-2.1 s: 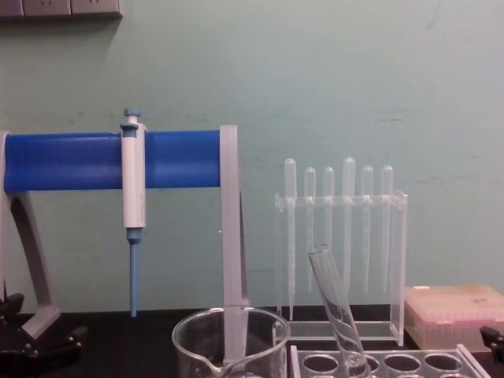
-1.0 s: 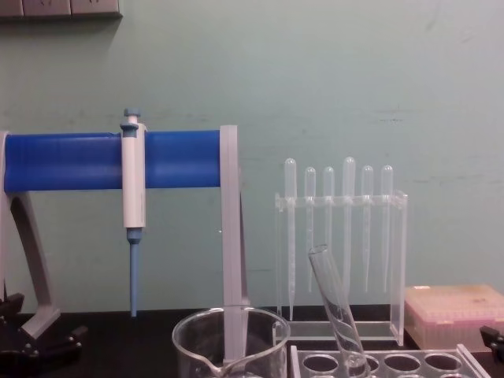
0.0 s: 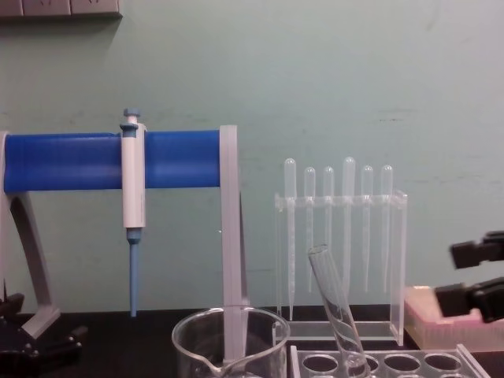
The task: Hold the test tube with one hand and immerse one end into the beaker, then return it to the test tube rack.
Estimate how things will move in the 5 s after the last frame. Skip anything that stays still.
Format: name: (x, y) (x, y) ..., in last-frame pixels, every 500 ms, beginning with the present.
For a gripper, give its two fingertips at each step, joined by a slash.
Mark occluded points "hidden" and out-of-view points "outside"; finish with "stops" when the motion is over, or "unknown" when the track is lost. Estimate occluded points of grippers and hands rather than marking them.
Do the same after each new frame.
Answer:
glass test tube: (347, 339) (347, 339) (347, 339) (348, 340) (349, 341) (351, 340) (356, 331) (374, 288) (397, 232) (404, 213) (408, 202)
robot's right gripper: (442, 307)/(455, 260) (378, 326)/(390, 275) (333, 321)/(352, 271) (324, 322)/(345, 272) (326, 313)/(341, 278) (335, 299)/(340, 287) (335, 299)/(340, 287) (369, 231)/(375, 225) (404, 154)/(410, 150) (414, 132)/(418, 129) (414, 131)/(418, 128)

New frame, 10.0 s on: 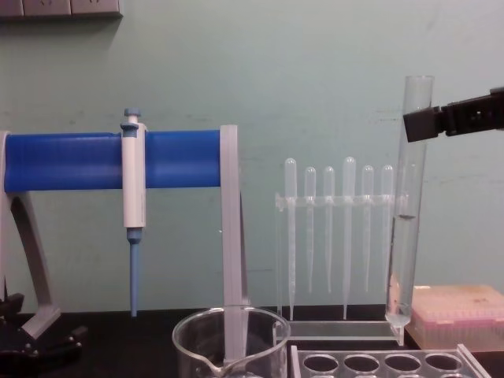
glass test tube: (408, 202) (408, 202) (408, 202) (408, 202) (408, 202) (408, 202) (408, 202) (372, 191) (313, 174) (267, 202) (247, 258)
robot's right gripper: (414, 131)/(419, 128) (414, 131)/(419, 128) (414, 131)/(419, 128) (414, 131)/(419, 128) (414, 131)/(419, 128) (414, 131)/(419, 128) (414, 131)/(419, 128) (405, 121)/(410, 118) (326, 86)/(333, 86) (260, 126)/(269, 124) (239, 194)/(248, 189)

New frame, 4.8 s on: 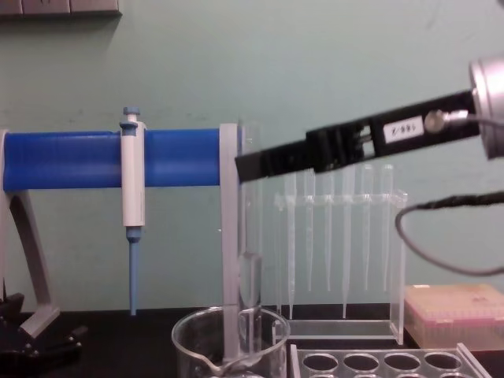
glass test tube: (250, 243) (242, 281) (245, 308) (246, 330) (244, 336) stops
robot's right gripper: (246, 174)/(255, 170) (238, 218)/(247, 212) (237, 259)/(246, 251) (240, 271)/(250, 263) (237, 285)/(247, 276) stops

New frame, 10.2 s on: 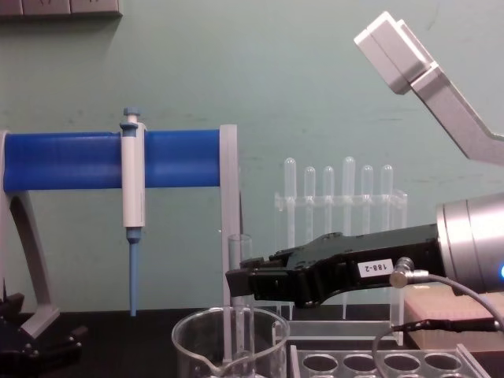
glass test tube: (243, 339) (243, 339) (241, 284) (254, 240) (325, 237) (396, 234) (388, 259) (384, 277) (380, 311) (375, 329) (378, 342)
robot's right gripper: (237, 283)/(247, 274) (237, 283)/(247, 274) (233, 230)/(243, 223) (244, 152)/(253, 148) (351, 97)/(357, 95) (406, 165)/(410, 161) (396, 195)/(401, 190) (391, 215)/(397, 208) (382, 254)/(388, 246) (374, 277)/(381, 269) (367, 281)/(382, 262)

